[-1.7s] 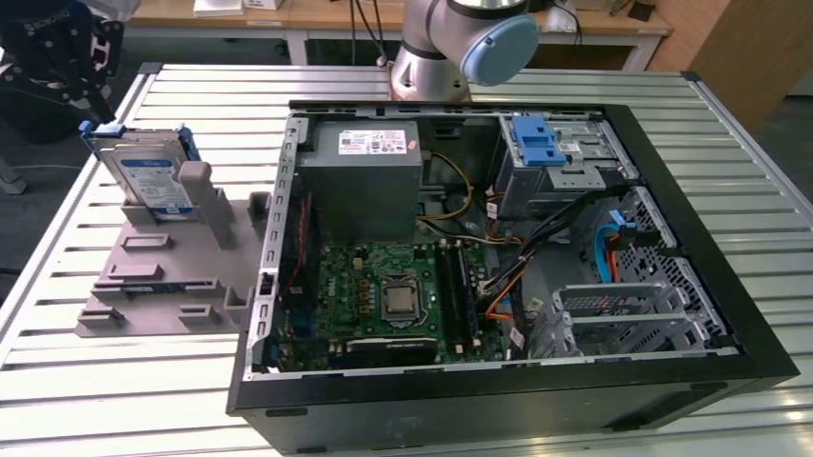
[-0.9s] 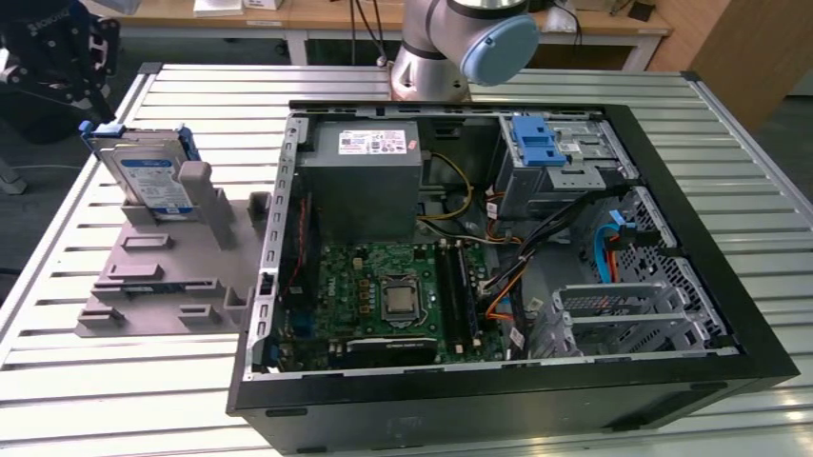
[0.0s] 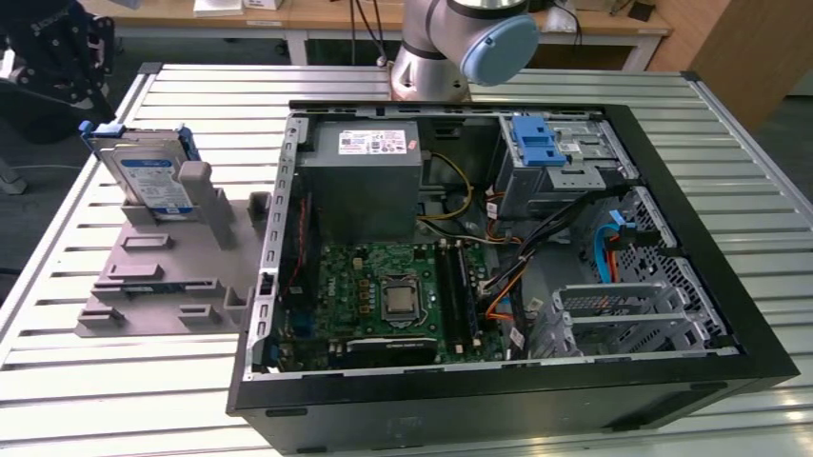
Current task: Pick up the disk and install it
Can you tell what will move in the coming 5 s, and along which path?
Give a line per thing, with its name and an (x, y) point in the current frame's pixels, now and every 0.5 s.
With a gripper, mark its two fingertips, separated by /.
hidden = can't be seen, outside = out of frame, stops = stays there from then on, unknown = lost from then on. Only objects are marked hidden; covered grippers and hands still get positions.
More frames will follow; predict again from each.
gripper: (107, 119)/(107, 119) (107, 119)/(107, 119) (107, 119)/(107, 120) (106, 119)/(106, 120) (106, 119)/(106, 120) (107, 119)/(105, 121) (111, 115)/(101, 127) (116, 112)/(97, 136) (121, 119)/(100, 146) (124, 123)/(104, 151) (124, 125)/(105, 152)

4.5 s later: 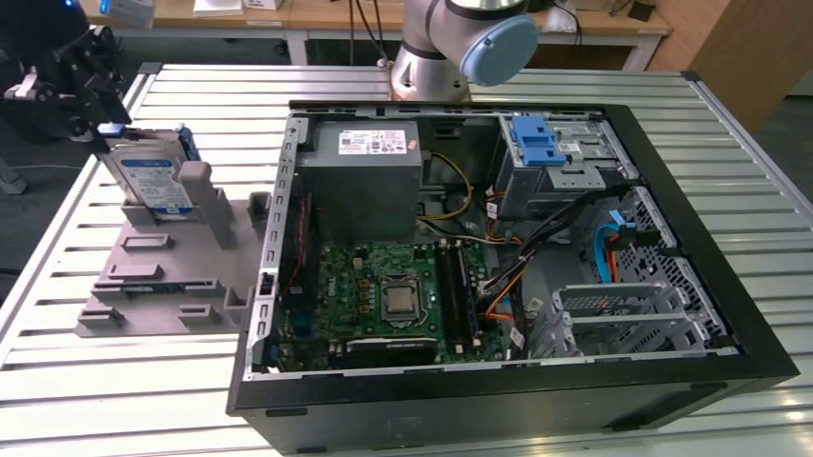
gripper: (124, 123)/(104, 151) (124, 125)/(105, 152) (124, 125)/(105, 152) (123, 131)/(109, 150) (125, 134)/(112, 153) (126, 135)/(113, 154) (128, 135)/(113, 159) (130, 138)/(115, 162) stops

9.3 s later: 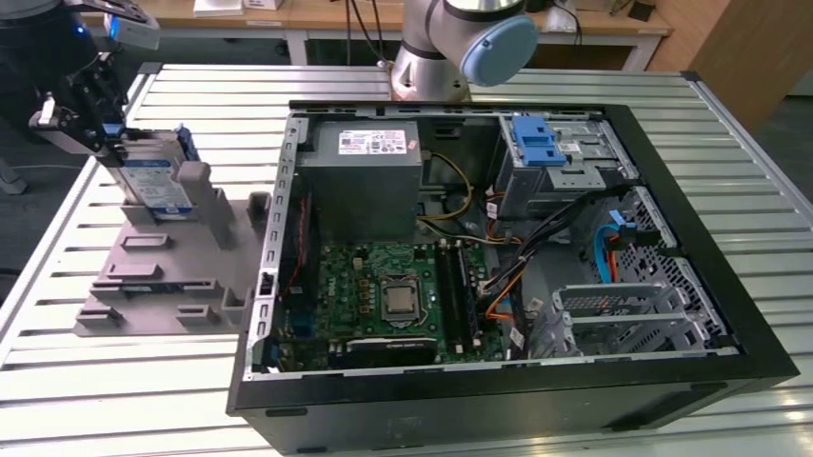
gripper: (128, 146)/(117, 165) (128, 146)/(117, 165) (127, 148)/(119, 163) (127, 148)/(119, 163) (127, 147)/(118, 162) (126, 146)/(117, 161) (125, 145)/(117, 160) (124, 143)/(115, 158) (122, 140)/(113, 155) stops

